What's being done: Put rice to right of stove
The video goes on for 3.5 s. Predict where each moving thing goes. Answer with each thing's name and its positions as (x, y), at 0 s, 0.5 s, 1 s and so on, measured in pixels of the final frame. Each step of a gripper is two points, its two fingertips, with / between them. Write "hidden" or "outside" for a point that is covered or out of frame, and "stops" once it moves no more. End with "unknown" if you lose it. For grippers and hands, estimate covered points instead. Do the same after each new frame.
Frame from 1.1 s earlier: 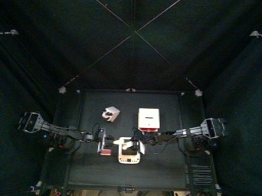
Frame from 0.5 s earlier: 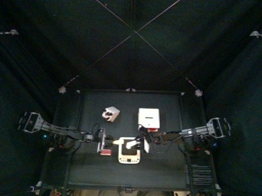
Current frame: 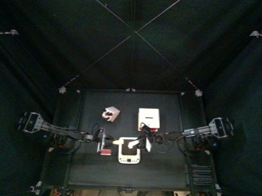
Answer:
white rice piece: (133, 144) (140, 141) (147, 139) (153, 138) (156, 143) (159, 146) stops
robot's right gripper: (134, 147)/(135, 142) (139, 140)/(142, 136) (144, 137)/(149, 134) (151, 143)/(156, 140) (153, 147)/(159, 144) (156, 149)/(163, 148) (155, 147)/(162, 146) (154, 148)/(161, 147)

